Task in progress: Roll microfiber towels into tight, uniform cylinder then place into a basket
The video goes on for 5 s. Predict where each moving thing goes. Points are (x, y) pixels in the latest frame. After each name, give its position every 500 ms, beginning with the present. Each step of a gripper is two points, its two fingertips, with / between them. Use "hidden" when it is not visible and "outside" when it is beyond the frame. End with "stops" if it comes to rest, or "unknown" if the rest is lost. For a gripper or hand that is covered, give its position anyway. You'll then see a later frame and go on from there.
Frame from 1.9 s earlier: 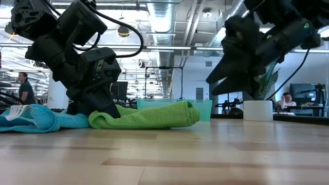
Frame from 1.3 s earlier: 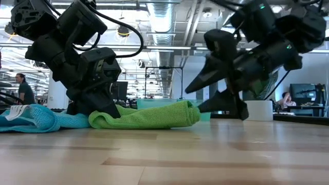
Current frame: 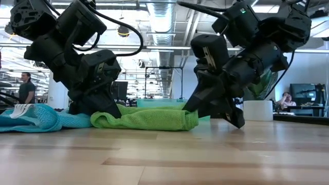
green microfiber towel: (145, 118) (147, 113) (156, 88) (164, 88) (173, 87) (174, 97) (174, 108) (177, 113) (178, 113) (180, 114) (182, 114)
robot's left gripper: (119, 126)/(120, 124) (127, 113)/(128, 111) (141, 91)/(141, 89) (158, 75)/(159, 74) (163, 84)/(164, 83) (159, 89)/(160, 88) (159, 105)/(160, 104) (160, 107)/(161, 106) (160, 107)/(162, 106) (163, 94)/(166, 92) (156, 87)/(159, 86)
robot's right gripper: (186, 119)/(189, 124) (182, 112)/(182, 113) (181, 83)/(182, 84) (188, 80)/(188, 81) (188, 81)/(188, 81) (185, 96)/(185, 96) (190, 103)/(190, 103) (195, 107)/(195, 107) (196, 108)/(196, 108) (199, 109)/(199, 109) (200, 109)/(201, 110)

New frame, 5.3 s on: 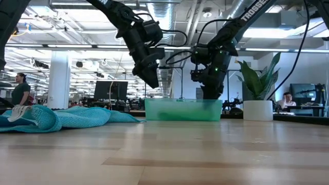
robot's left gripper: (154, 87)/(157, 86) (152, 87)/(154, 86) (162, 89)/(164, 88) (152, 103)/(154, 105) (149, 105)/(152, 106) (145, 80)/(148, 79) (145, 74)/(147, 71) (149, 101)/(148, 101) (102, 97)/(102, 100) (55, 93)/(53, 95) (6, 90)/(1, 87)
robot's right gripper: (202, 109)/(204, 109) (210, 89)/(212, 91) (208, 59)/(210, 67) (205, 10)/(198, 26) (213, 3)/(203, 21) outside/(202, 14) outside outside (197, 14)/(192, 29) (197, 17)/(193, 32) (197, 18)/(193, 32)

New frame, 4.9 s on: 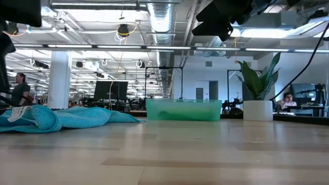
robot's left gripper: (5, 92)/outside (14, 97)/(9, 96) (0, 116)/outside outside (5, 128)/(1, 135) (3, 115)/outside outside outside (2, 103)/(2, 103) outside outside
robot's right gripper: (197, 18)/(193, 32) (197, 17)/(193, 32) (197, 17)/(193, 32) (197, 17)/(193, 32) (197, 18)/(193, 32) (197, 18)/(193, 32) (197, 18)/(193, 32) (197, 17)/(193, 32) outside/(183, 13) (140, 5)/(143, 22) (81, 39)/(95, 52)

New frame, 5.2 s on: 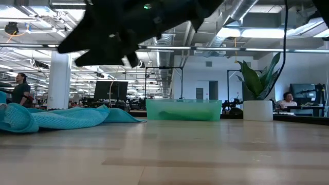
blue microfiber towel: (52, 117) (53, 117) (53, 117) (64, 113) (65, 112) (64, 114) (68, 119) (80, 121) (87, 121) (90, 118) (101, 101)
robot's left gripper: outside outside outside (43, 94)/(43, 94) (53, 83)/(53, 83) (41, 91)/(41, 91) (61, 112)/(61, 112) (97, 125)/(97, 125) (102, 126)/(102, 126) (92, 124)/(92, 124) (65, 90)/(65, 90)
robot's right gripper: (59, 47)/(77, 60) (33, 52)/(58, 68) (37, 63)/(62, 76) (117, 82)/(125, 79) (72, 45)/(92, 54) (81, 77)/(100, 82) (79, 82)/(98, 88) (108, 114)/(121, 112) (119, 123)/(129, 119) (128, 123)/(129, 122) (147, 69)/(147, 69)

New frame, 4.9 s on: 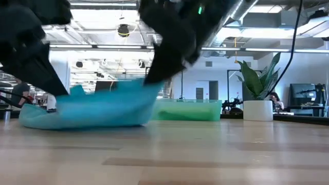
blue microfiber towel: (95, 107) (123, 77) (151, 57) (203, 57) (204, 54) (213, 50) (222, 50) (228, 53) (232, 55) (231, 55) (215, 48)
robot's left gripper: (66, 99)/(66, 99) (81, 31)/(81, 31) outside outside outside (108, 2)/outside (138, 39)/(138, 32) (167, 34)/(167, 24) (182, 34)/(184, 24) (193, 25)/(194, 12) (192, 22)/(190, 7)
robot's right gripper: (146, 89)/(146, 89) (161, 33)/(162, 33) outside outside outside outside outside outside outside outside outside

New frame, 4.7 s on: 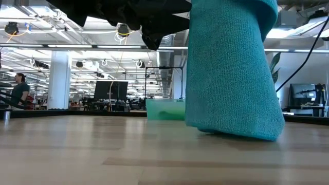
blue microfiber towel: (231, 54) (205, 44) (208, 35) (206, 33) (195, 45) (167, 48) (126, 34) (162, 46) (158, 49) (154, 52) (152, 54)
robot's left gripper: (194, 21)/(192, 7) (189, 33)/(185, 19) (177, 46)/(170, 33) (185, 50)/(181, 42) (152, 66)/(152, 66) (96, 1)/(96, 1) outside (82, 4)/(82, 4) outside outside outside

